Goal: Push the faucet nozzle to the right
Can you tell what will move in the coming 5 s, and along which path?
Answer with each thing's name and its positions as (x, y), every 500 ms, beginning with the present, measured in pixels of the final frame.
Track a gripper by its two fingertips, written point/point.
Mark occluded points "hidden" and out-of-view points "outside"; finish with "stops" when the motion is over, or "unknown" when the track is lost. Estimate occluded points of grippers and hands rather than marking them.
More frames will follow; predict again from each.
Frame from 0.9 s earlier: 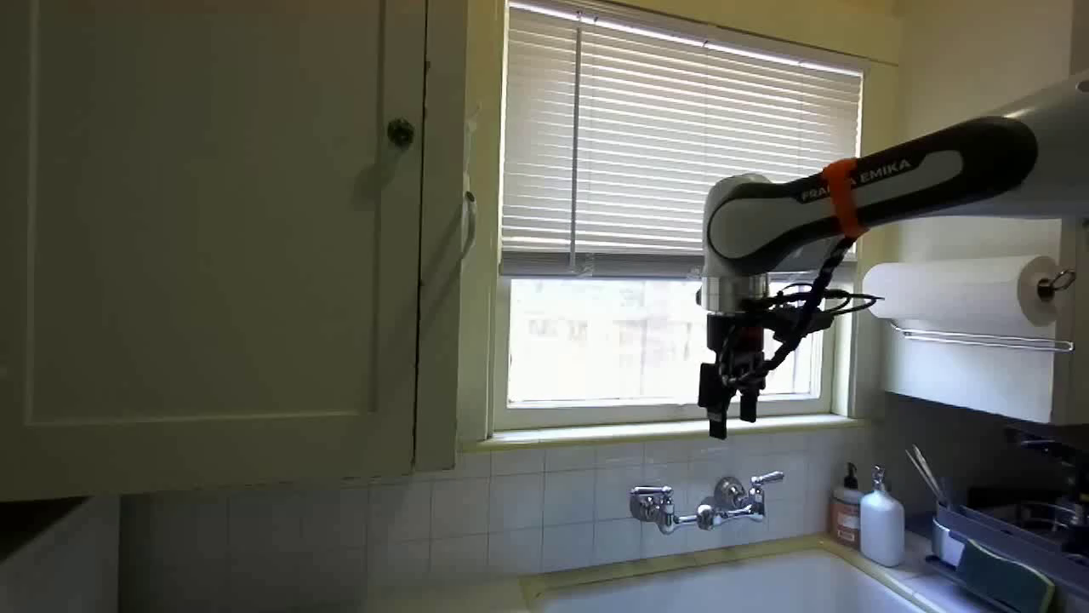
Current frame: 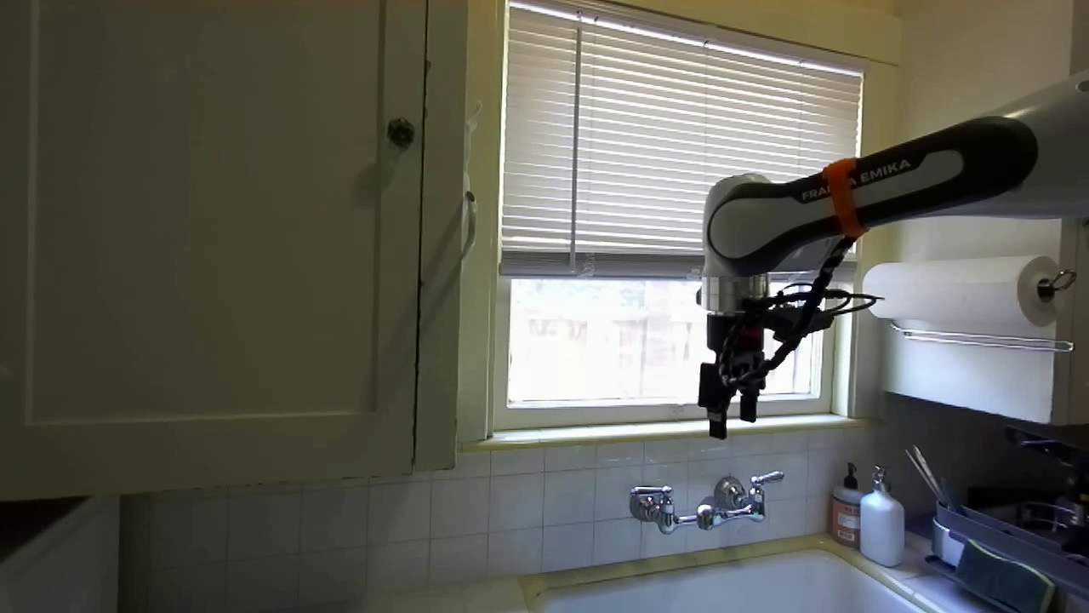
gripper: (749, 421)/(721, 436) (749, 421)/(721, 436) (739, 446)/(707, 461) (720, 466)/(687, 480) (694, 481)/(681, 488) (694, 503)/(694, 503) (693, 502)/(693, 503) (692, 504)/(692, 504) (712, 499)/(712, 499) (726, 501)/(726, 502) (700, 489)/(700, 489)

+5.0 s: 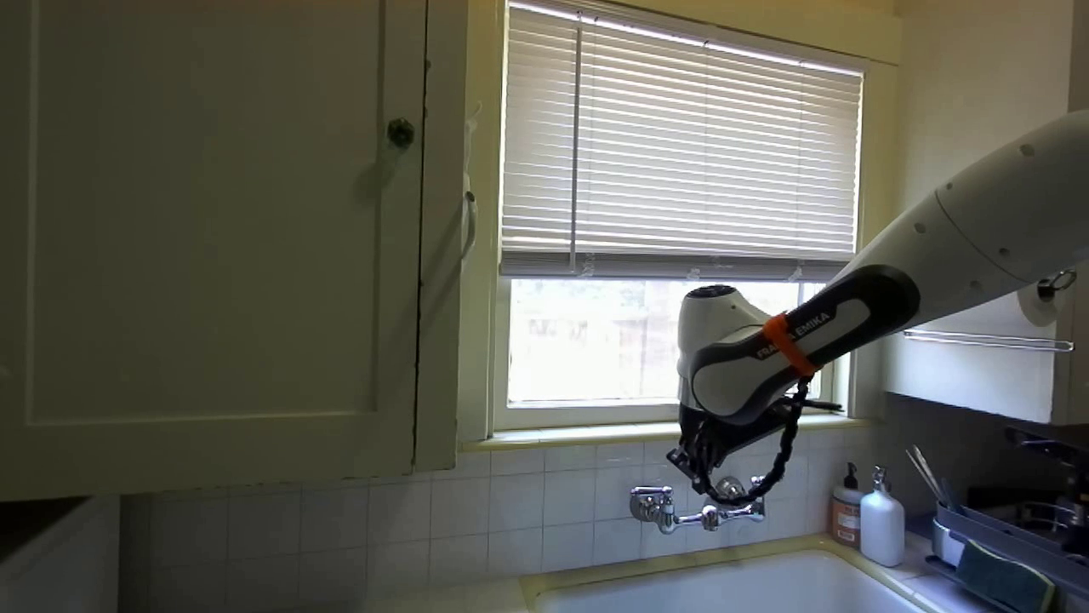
chrome faucet nozzle: (710, 514) (710, 514) (710, 514) (710, 514) (714, 514) (726, 513) (742, 509) (753, 506) stops
gripper: (700, 489)/(700, 489) (695, 498)/(695, 498) (681, 510)/(681, 510) (694, 511)/(694, 512) (701, 511)/(701, 511) (717, 515)/(717, 515) (738, 518)/(737, 518) (755, 518)/(754, 518) (758, 518)/(757, 518) (771, 518)/(771, 518) (781, 497)/(774, 501)

